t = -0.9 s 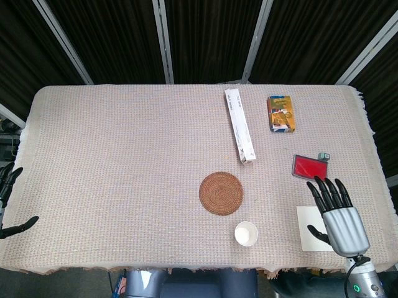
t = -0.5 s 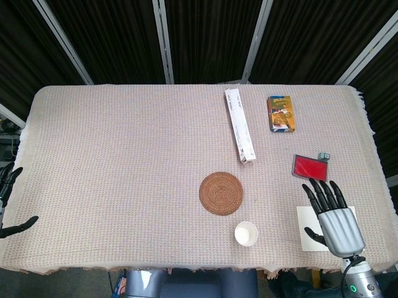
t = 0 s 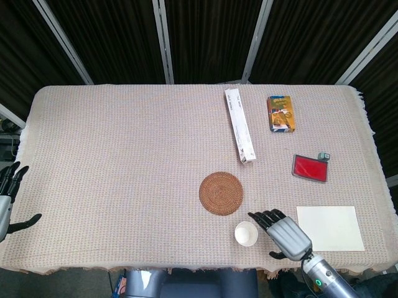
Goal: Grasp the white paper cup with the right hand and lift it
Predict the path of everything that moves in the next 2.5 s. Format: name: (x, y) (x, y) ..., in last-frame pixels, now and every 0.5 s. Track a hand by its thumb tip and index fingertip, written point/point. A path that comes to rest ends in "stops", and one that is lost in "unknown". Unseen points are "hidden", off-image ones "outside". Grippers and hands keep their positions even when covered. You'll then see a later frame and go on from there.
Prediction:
white paper cup: (246, 234) (246, 234) (237, 223) (229, 197) (226, 188) (226, 187)
right robot hand: (270, 253)/(249, 214) (254, 243)/(238, 217) (243, 232)/(233, 209) (235, 204)/(228, 183) (236, 205)/(225, 169) (279, 211)/(273, 167)

